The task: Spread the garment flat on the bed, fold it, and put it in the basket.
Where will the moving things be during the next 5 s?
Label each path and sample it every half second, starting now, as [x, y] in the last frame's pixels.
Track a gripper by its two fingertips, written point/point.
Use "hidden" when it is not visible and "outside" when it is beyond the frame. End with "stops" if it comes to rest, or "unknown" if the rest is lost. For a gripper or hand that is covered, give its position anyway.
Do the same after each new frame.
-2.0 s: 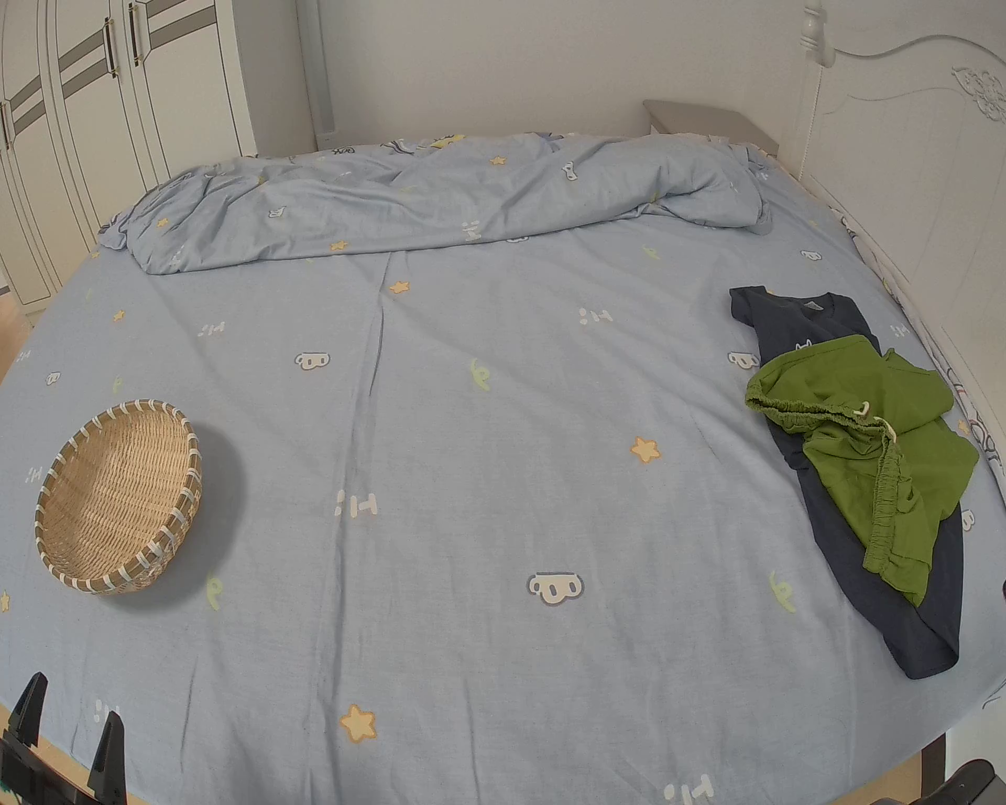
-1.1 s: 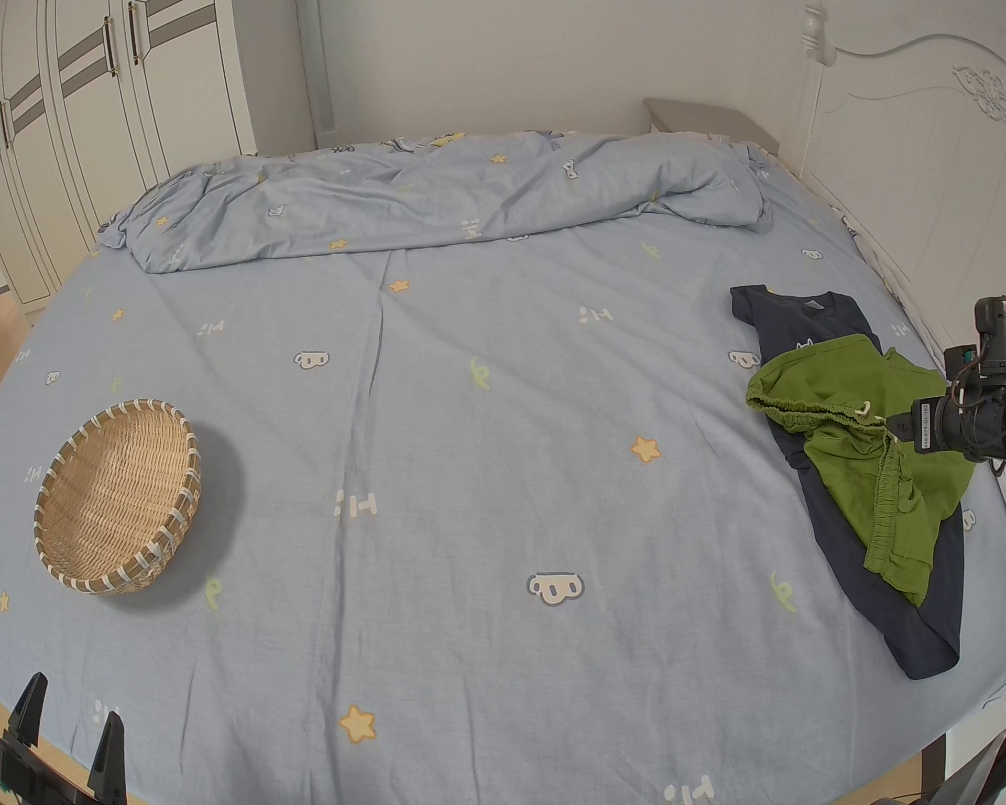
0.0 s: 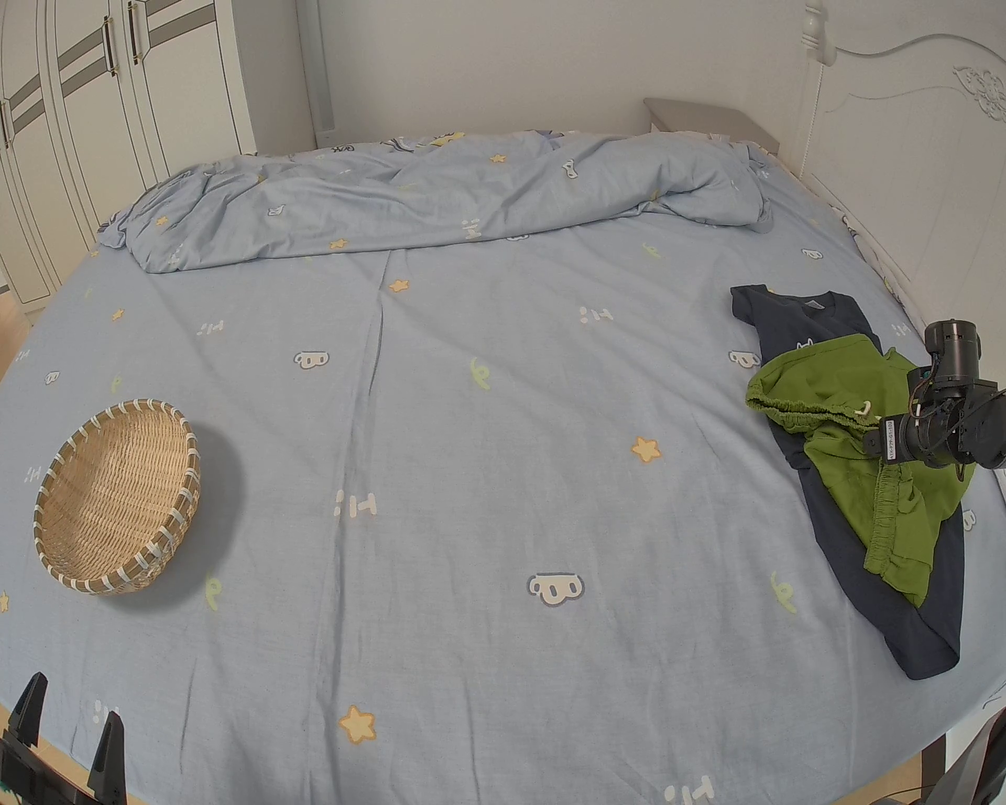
green drawstring shorts: [872, 445] [876, 443] [859, 461] [842, 478] [777, 508] [649, 519] [582, 539] [548, 562] stops
robot's right gripper: [868, 439]/[926, 429] [893, 426]/[899, 426] [885, 420]/[890, 420] [832, 383]/[838, 386] [700, 415]/[708, 416] [516, 352]/[528, 354] [414, 383]/[426, 383] [339, 432]/[439, 424] [418, 460]/[525, 448] [672, 492]/[741, 495] [744, 503]/[798, 514]

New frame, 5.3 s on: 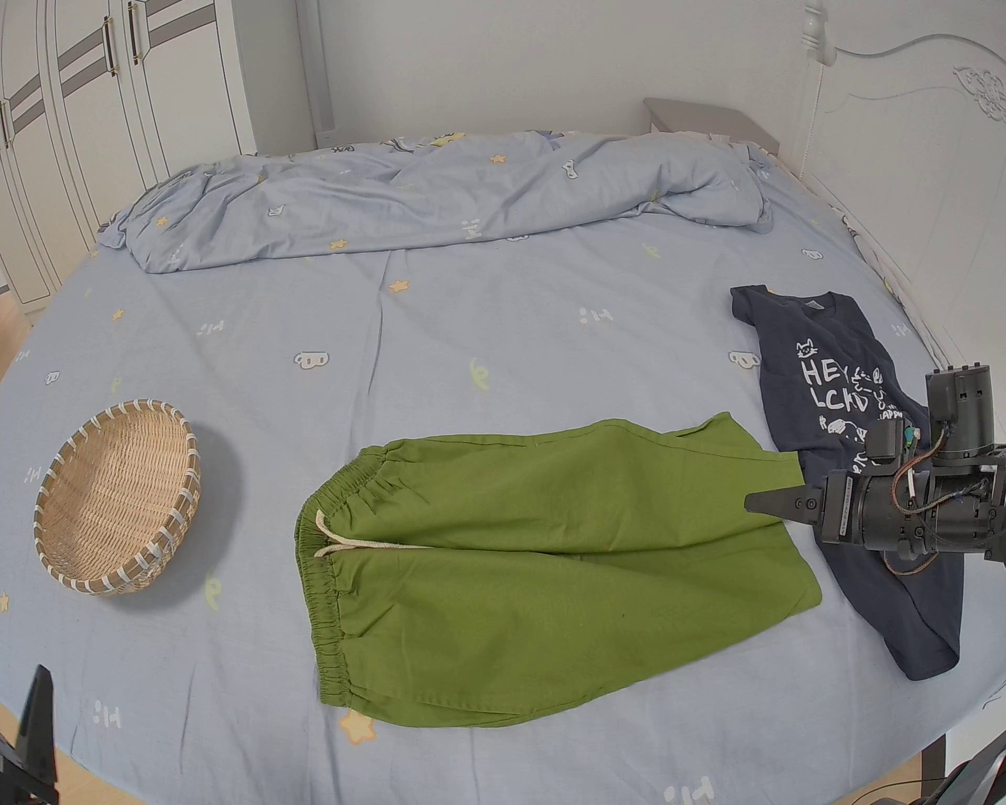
robot's left gripper: outside/[46, 666] [73, 546]/[90, 536] [281, 678]/[326, 677] [317, 721]/[363, 717] [335, 702]/[382, 693] [341, 673]/[386, 661] [333, 676]/[362, 668] [321, 672]/[324, 671] [281, 664]/[285, 663] stops
robot's right gripper: [749, 503]/[803, 514] [758, 516]/[812, 527] [752, 529]/[805, 540] [740, 542]/[793, 552] [742, 543]/[795, 553] [744, 545]/[797, 555] [749, 545]/[802, 555] [758, 543]/[810, 553] [780, 577]/[817, 599] [773, 608]/[804, 627] [764, 612]/[791, 633]

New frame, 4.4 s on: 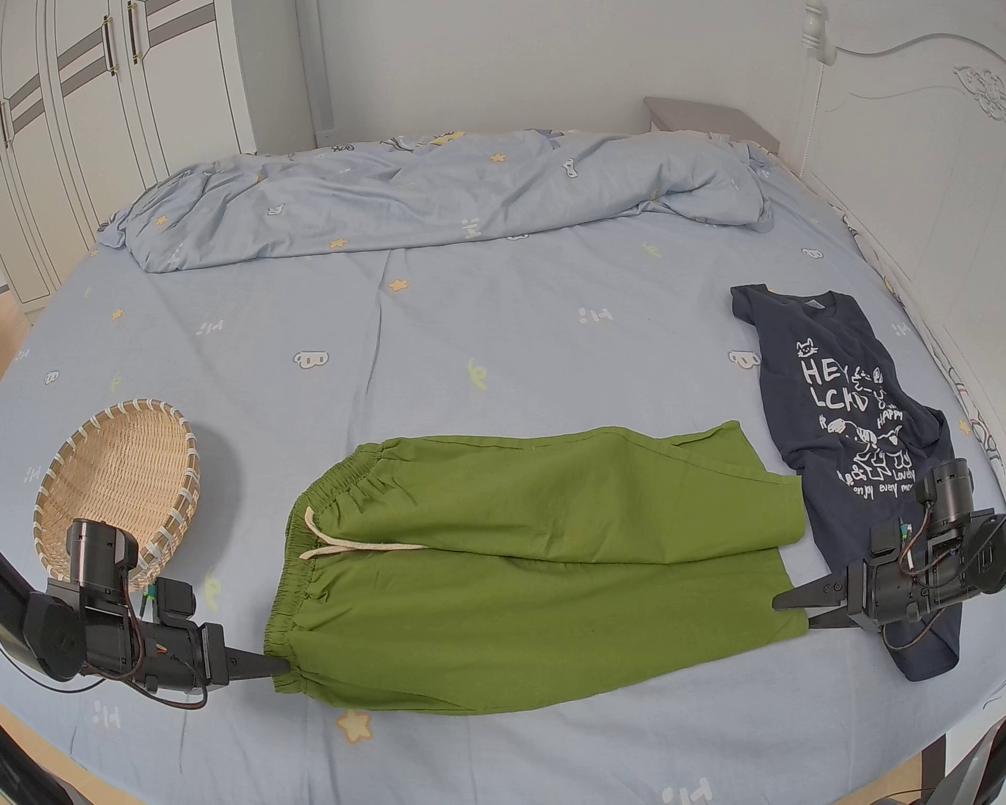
green drawstring shorts: [534, 566] [534, 567] [534, 567] [534, 568] [515, 596] [500, 619] [501, 626] stops
robot's left gripper: [283, 664]/[286, 663] [283, 663]/[287, 662] [283, 663]/[286, 662] [273, 661]/[276, 660] [239, 689]/[243, 688] [215, 705]/[218, 704] [228, 727]/[231, 725] [227, 736]/[243, 729] [188, 689]/[226, 671] [192, 516]/[235, 484] [289, 480]/[337, 446]
robot's right gripper: [775, 604]/[807, 622] [766, 611]/[793, 632] [780, 622]/[782, 623] [788, 628]/[791, 629] [770, 667]/[775, 666] [769, 706]/[773, 705] [759, 728]/[764, 727] [731, 740]/[781, 725] [742, 707]/[792, 695] [767, 579]/[815, 582] [763, 539]/[811, 545]

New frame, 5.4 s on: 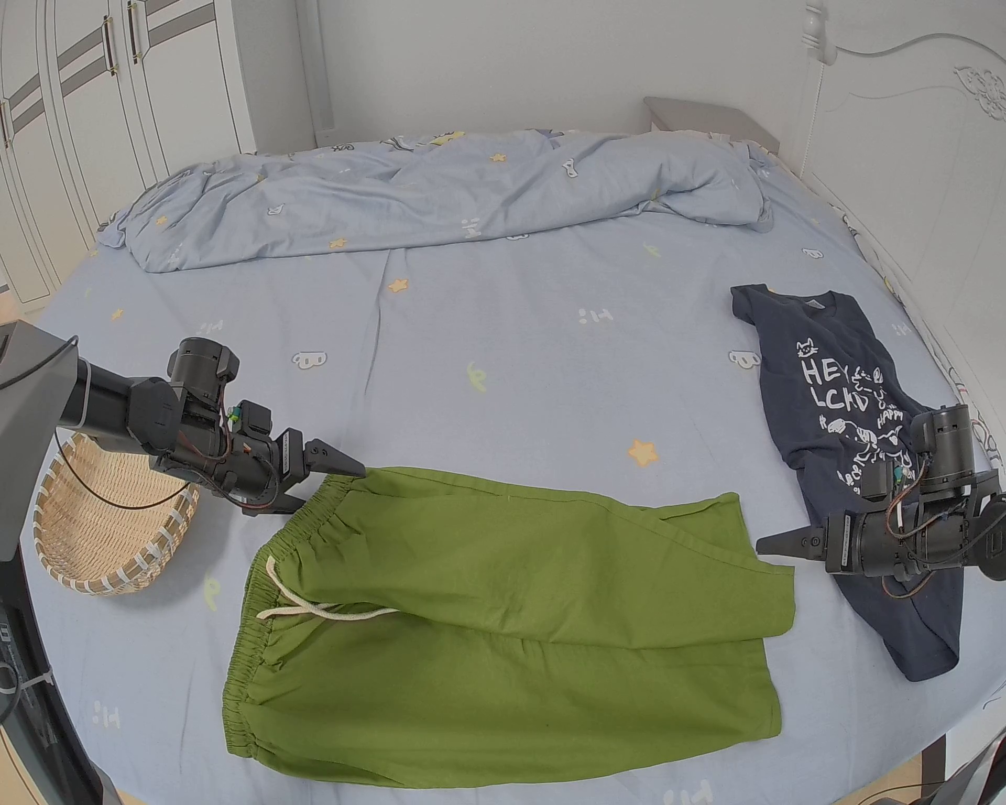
green drawstring shorts: [501, 630] [501, 630] [494, 624] [494, 624] [494, 623] [500, 610] [506, 584] [505, 556] [500, 543] stops
robot's left gripper: [316, 503]/[364, 472] [337, 491]/[342, 488] [319, 472]/[324, 469] [318, 472]/[323, 469] [318, 473]/[323, 469] [299, 455]/[303, 452] [267, 422]/[272, 419] [245, 397]/[249, 394] [248, 380]/[252, 377] [253, 386]/[257, 383] [267, 389]/[272, 387]
robot's right gripper: [759, 547]/[807, 553] [760, 548]/[808, 555] [759, 550]/[806, 561] [744, 566]/[785, 576] [772, 565]/[775, 566] [758, 512]/[762, 512] [755, 373]/[760, 373] [716, 315]/[721, 315] [679, 297]/[683, 297] [668, 317]/[672, 317] [665, 317]/[669, 317]

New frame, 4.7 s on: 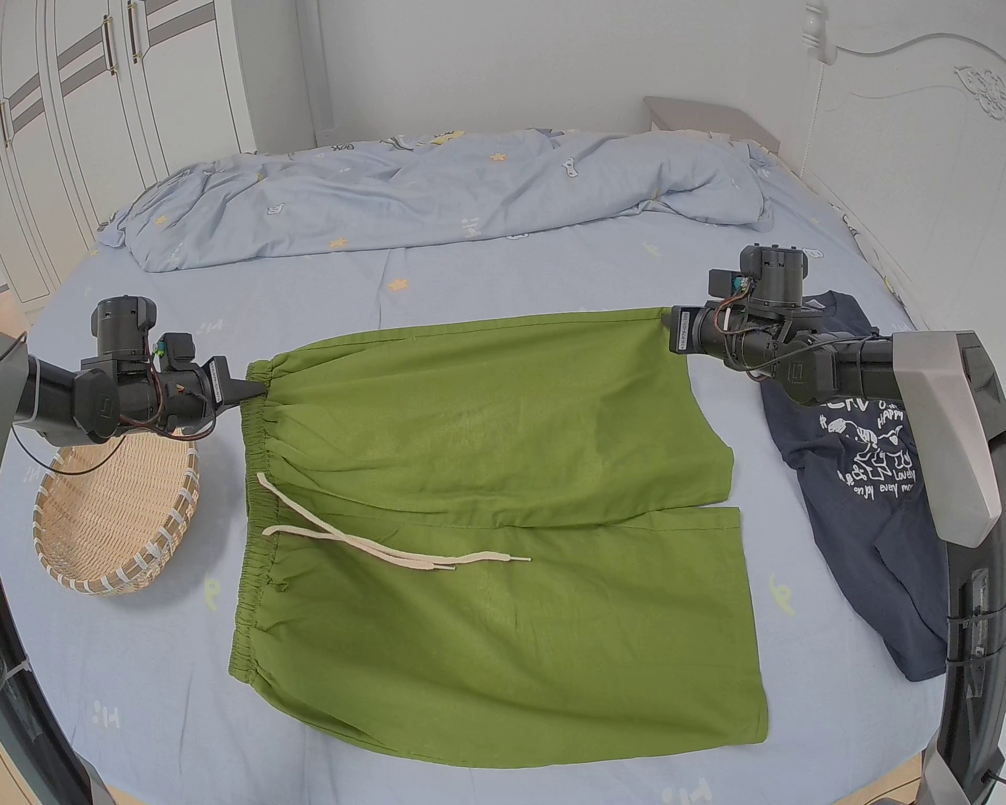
robot's left gripper: [257, 389]/[261, 386] [269, 392]/[273, 390] [257, 404]/[301, 380] [231, 415]/[280, 388] [211, 527]/[259, 501] [226, 664]/[273, 649] [247, 665]/[288, 650] [254, 645]/[287, 623] [252, 648]/[280, 621] [255, 650]/[263, 643] [231, 658]/[234, 655]
robot's right gripper: [669, 317]/[674, 317] [663, 323]/[667, 323] [633, 332]/[691, 331] [664, 334]/[725, 337] [697, 428]/[760, 435] [778, 526]/[833, 530] [810, 519]/[860, 525] [813, 520]/[862, 525] [813, 520]/[863, 525] [813, 523]/[863, 528] [796, 582]/[842, 580]

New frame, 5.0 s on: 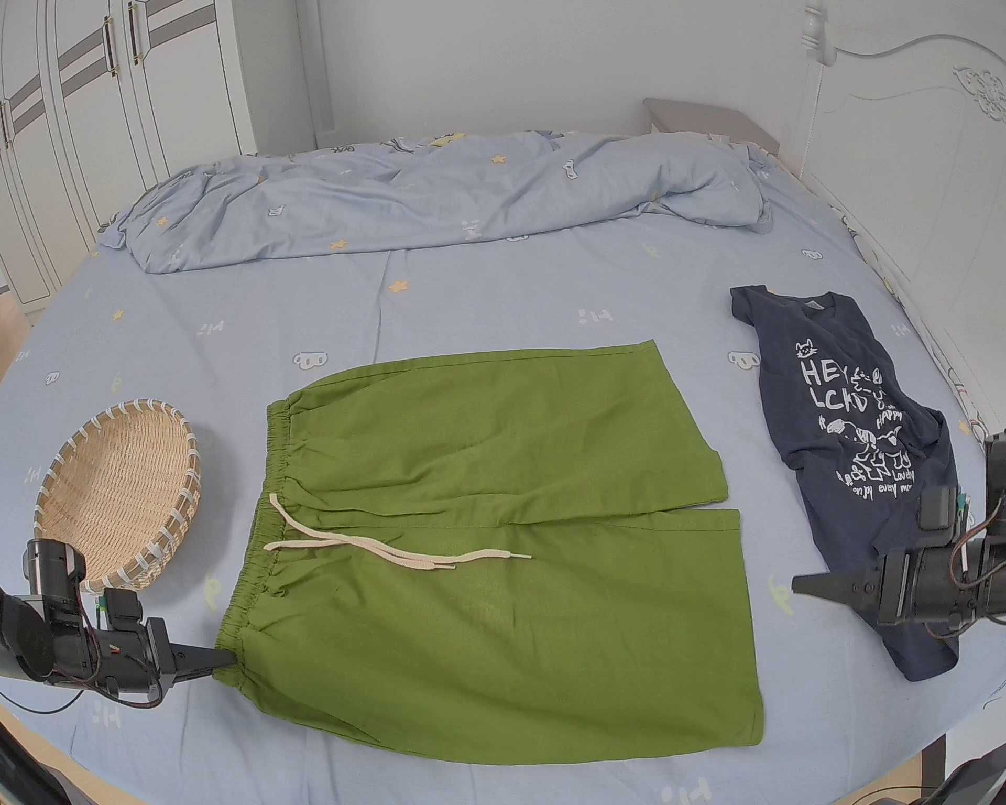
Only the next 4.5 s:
green drawstring shorts: [497, 557] [497, 559] [497, 560] [497, 560] [497, 560] [498, 561] [502, 574] [508, 583] [509, 567] [511, 550]
robot's left gripper: [231, 658]/[234, 655] [236, 673]/[239, 670] [236, 670]/[238, 668] [237, 670]/[239, 667] [237, 670]/[239, 668] [235, 670]/[238, 667] [236, 684]/[238, 682] [225, 725]/[227, 723] [217, 743]/[220, 741] [165, 642]/[167, 639]
robot's right gripper: [796, 582]/[842, 580] [762, 723]/[792, 705] [736, 744]/[765, 728] [721, 746]/[752, 734] [716, 735]/[741, 725] [737, 727]/[740, 727] [740, 748]/[743, 747] [794, 803]/[798, 801] [835, 785]/[838, 782] [796, 559]/[799, 559]

